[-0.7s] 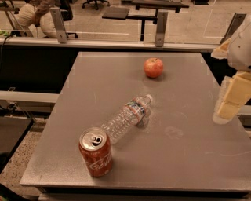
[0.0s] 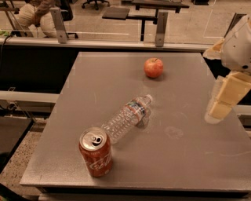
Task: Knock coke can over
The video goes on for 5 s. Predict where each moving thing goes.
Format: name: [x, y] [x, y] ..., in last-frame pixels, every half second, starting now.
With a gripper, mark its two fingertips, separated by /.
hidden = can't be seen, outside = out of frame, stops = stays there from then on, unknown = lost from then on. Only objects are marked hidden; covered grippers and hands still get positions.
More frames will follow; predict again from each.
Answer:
red coke can: [96, 152] [96, 152] [96, 152] [96, 152] [96, 152] [96, 152] [96, 152] [96, 152] [96, 152] [95, 152] [100, 146]
robot gripper: [204, 55]/[210, 121] [178, 64]/[187, 133] [155, 74]/[166, 145] [133, 84]/[146, 157] [117, 93]/[133, 167] [107, 101]/[124, 175] [101, 106]/[118, 183] [94, 111]/[112, 191] [90, 121]/[101, 180] [88, 128]/[91, 166] [92, 122]/[95, 159]

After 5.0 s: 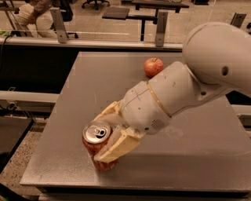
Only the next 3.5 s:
red coke can: [100, 146] [123, 126] [143, 115] [160, 110] [174, 112] [184, 115] [187, 119] [189, 122]
robot gripper: [92, 122]/[95, 159] [116, 102]/[120, 137] [136, 91]/[140, 123] [151, 87]/[157, 117] [162, 92]/[171, 121] [170, 98]/[182, 126] [172, 104]/[186, 131] [174, 111]/[189, 137]

